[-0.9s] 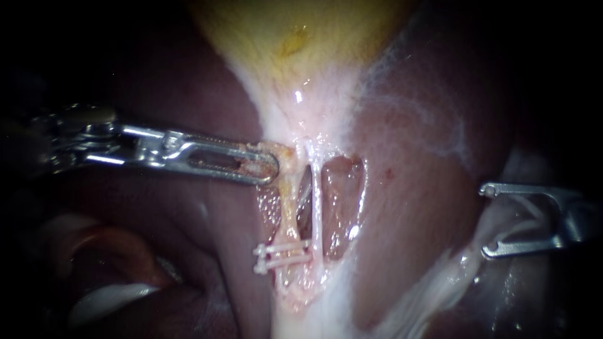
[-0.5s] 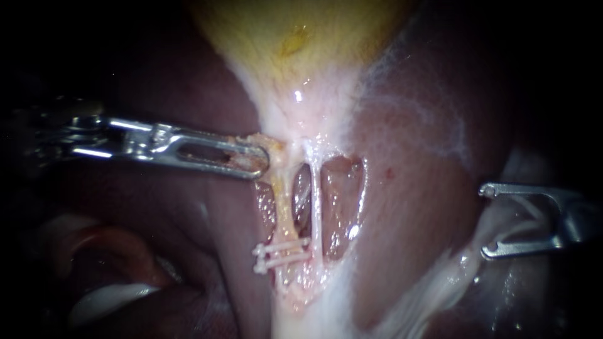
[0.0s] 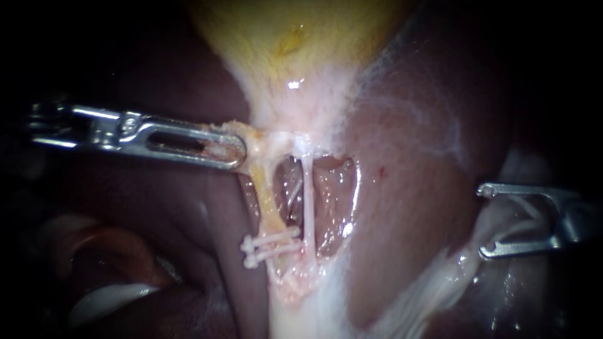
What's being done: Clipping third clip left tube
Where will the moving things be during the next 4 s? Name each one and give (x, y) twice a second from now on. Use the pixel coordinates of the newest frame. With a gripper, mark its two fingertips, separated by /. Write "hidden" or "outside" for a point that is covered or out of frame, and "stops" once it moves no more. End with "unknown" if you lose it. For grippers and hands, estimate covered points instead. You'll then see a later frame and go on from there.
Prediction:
white surgical clip: (502, 218) (479, 216) (423, 212) (363, 210) (326, 217) (300, 217) (276, 215) (266, 208) (264, 199)
right gripper: (479, 190)/(481, 252) (452, 187)/(452, 251) (392, 183)/(391, 246) (332, 186)/(329, 242) (296, 195)/(293, 247) (271, 197)/(267, 245) (246, 196)/(243, 241) (235, 192)/(233, 233) (233, 185)/(232, 223)

